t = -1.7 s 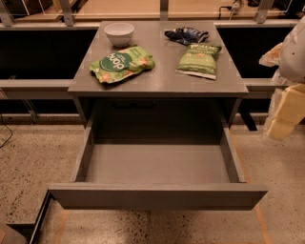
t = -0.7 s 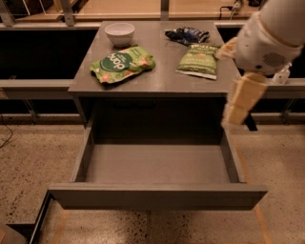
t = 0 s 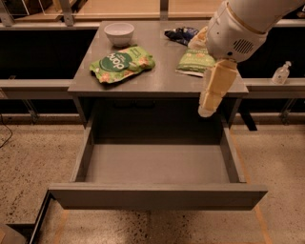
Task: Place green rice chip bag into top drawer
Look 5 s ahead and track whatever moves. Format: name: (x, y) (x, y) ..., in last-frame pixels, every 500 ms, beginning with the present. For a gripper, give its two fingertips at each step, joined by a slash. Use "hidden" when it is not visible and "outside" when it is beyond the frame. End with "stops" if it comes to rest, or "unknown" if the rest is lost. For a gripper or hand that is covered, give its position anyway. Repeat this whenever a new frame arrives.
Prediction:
robot gripper: (205, 114)/(189, 46) (174, 105)/(160, 41) (157, 98)/(146, 39) (146, 92)/(140, 38) (136, 87)/(133, 38) (135, 82)/(136, 37) (135, 78)/(140, 36) (135, 75)/(143, 34) (133, 74)/(143, 34) (125, 74)/(137, 36) (121, 77)/(134, 41)

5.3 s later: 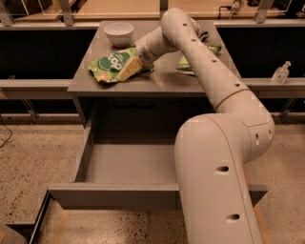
green rice chip bag: (120, 65) (117, 65) (113, 66) (115, 63) (118, 62) (128, 78) (141, 100) (140, 110) (140, 120) (139, 132) (139, 148)
robot gripper: (120, 79)/(132, 45) (119, 78)/(127, 50) (118, 76)/(123, 53) (121, 69)/(123, 51) (125, 67)/(126, 48) (137, 82)/(137, 61) (151, 103)/(150, 83) (150, 113)/(150, 94) (150, 123)/(149, 104) (149, 135)/(149, 116) (147, 151)/(149, 132)

